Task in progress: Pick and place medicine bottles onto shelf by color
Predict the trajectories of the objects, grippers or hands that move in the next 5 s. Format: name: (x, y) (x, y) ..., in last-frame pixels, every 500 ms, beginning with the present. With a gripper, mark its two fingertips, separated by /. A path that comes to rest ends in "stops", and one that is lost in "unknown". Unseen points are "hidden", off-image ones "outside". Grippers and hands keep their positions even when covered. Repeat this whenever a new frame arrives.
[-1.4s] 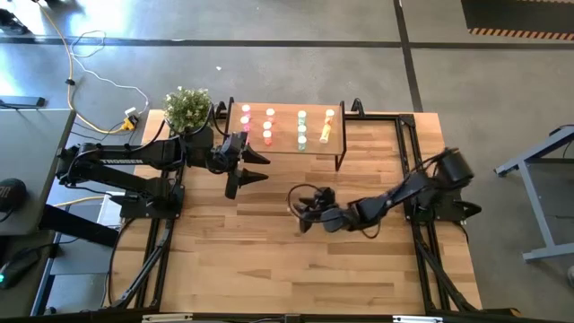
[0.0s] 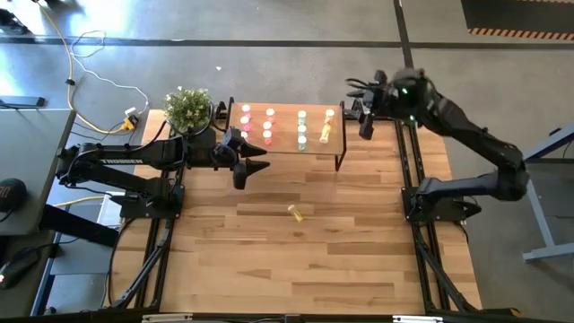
yellow bottle with white cap: (326, 134) hidden hidden hidden hidden hidden hidden (330, 115) (334, 115) (338, 118) (335, 128)
robot's right gripper: (342, 110)/(346, 97) (336, 132)/(333, 119) (331, 143)/(324, 133) (329, 143)/(321, 134) (328, 144)/(320, 135) (327, 141)/(322, 136) (327, 141)/(323, 135) (326, 140)/(324, 132) (331, 117)/(334, 109) (336, 117)/(340, 111) (332, 127)/(336, 122)

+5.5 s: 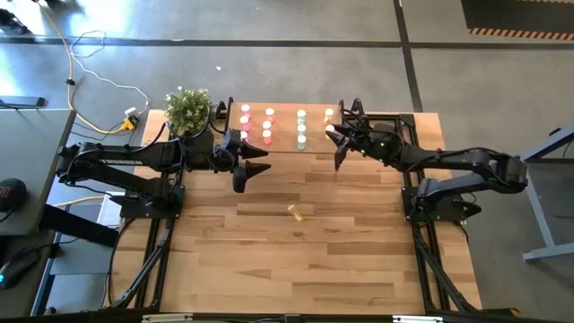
robot's left gripper: (269, 154)/(272, 166) (269, 154)/(272, 166) (269, 153)/(272, 165) (269, 153)/(272, 164) (269, 152)/(272, 164) (269, 153)/(272, 164) (269, 152)/(271, 164) (268, 148)/(271, 160) (266, 143)/(271, 155) stops
robot's right gripper: (326, 131)/(330, 126) (324, 131)/(328, 127) (324, 133)/(328, 128) (324, 133)/(329, 128) (324, 131)/(330, 125) (325, 129)/(330, 122) (328, 133)/(333, 125) (333, 145)/(336, 137) (325, 150)/(328, 143) (325, 147)/(328, 140) (324, 143)/(328, 136)

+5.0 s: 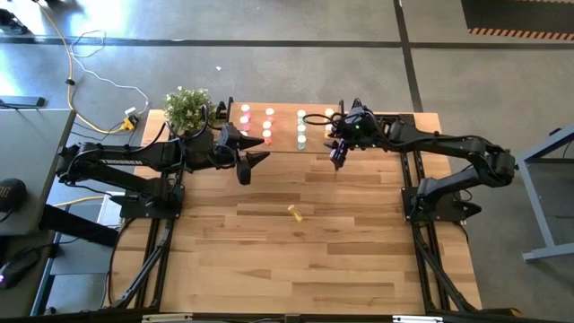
robot's left gripper: (265, 142)/(270, 153) (263, 145)/(268, 157) (261, 152)/(266, 165) (249, 157)/(252, 170) (243, 159)/(247, 172) stops
robot's right gripper: (324, 143)/(328, 136) (317, 163)/(320, 157) (315, 167)/(318, 160) (307, 179)/(310, 171) (293, 200)/(300, 190) (288, 207)/(296, 199) (286, 208)/(295, 202) (291, 215)/(300, 208) (297, 222)/(305, 216) (297, 220)/(303, 215) (290, 211)/(299, 205)

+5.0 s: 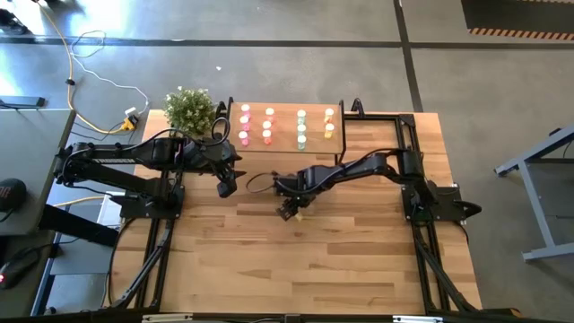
yellow bottle with white cap: (296, 213) (296, 213) (296, 211) (295, 210) (299, 202) (310, 185) hidden (351, 145) (338, 154) (335, 153) (326, 146)
robot's right gripper: (290, 211)/(299, 205) (287, 211)/(296, 204) (289, 211)/(296, 206) (287, 211)/(291, 207) (293, 201)/(297, 197) (300, 183)/(304, 178) (326, 147)/(332, 143) (349, 141)/(355, 138) (335, 148)/(340, 145) (331, 151)/(335, 147) (321, 144)/(326, 141)

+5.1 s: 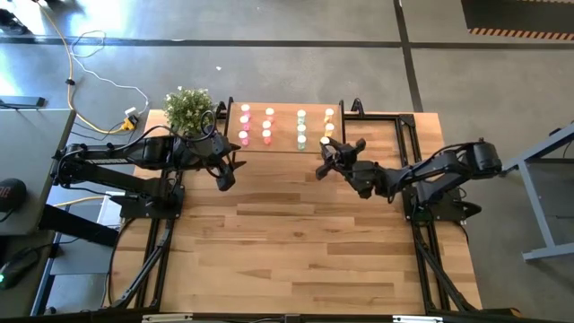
robot's left gripper: (242, 149)/(246, 162) (242, 149)/(246, 162) (242, 148)/(246, 162) (242, 148)/(246, 162) (242, 148)/(246, 162) (242, 148)/(246, 162) (242, 150)/(247, 163) (247, 157)/(250, 171) (240, 166)/(240, 179) (236, 173)/(235, 187) (236, 178)/(235, 191)
robot's right gripper: (320, 142)/(326, 138) (322, 138)/(327, 136) (322, 139)/(328, 135) (321, 140)/(330, 134) (323, 139)/(333, 134) (325, 139)/(335, 134) (325, 140)/(336, 135) (334, 137)/(343, 131) (343, 135)/(351, 127) (340, 135)/(347, 125) (358, 128)/(367, 120)

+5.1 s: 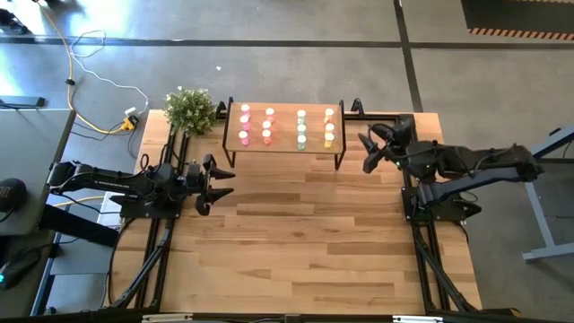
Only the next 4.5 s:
robot's right gripper: (358, 132)/(367, 124) (367, 146)/(375, 140) (366, 154)/(369, 150) (363, 163)/(365, 160) stops

